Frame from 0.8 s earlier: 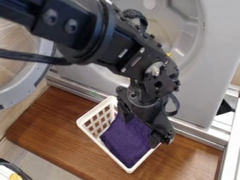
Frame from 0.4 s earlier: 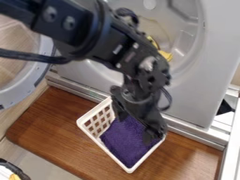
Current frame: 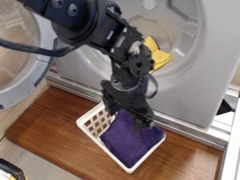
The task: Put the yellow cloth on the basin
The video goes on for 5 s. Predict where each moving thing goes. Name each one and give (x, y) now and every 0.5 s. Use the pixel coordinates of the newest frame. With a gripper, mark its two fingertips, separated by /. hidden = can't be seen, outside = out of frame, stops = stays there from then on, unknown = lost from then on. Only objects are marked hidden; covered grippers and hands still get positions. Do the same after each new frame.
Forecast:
yellow cloth: (141, 60) (141, 60) (141, 60) (141, 60) (141, 60) (141, 61) (141, 61) (138, 69) (133, 88) (129, 115) (128, 129)
black robot gripper: (112, 115)/(136, 135) (117, 95)/(141, 110) (121, 81)/(144, 92) (125, 75)/(143, 84) (129, 70)/(143, 76) (134, 69)/(141, 72) (134, 70)/(140, 72) (129, 73)/(135, 76) (122, 89)/(129, 92) (116, 119)/(123, 123) (115, 136)/(121, 140)

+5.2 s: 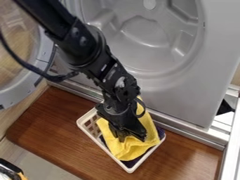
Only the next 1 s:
black robot gripper: (116, 138)/(122, 142) (111, 137)/(127, 145) (105, 133)/(130, 147)

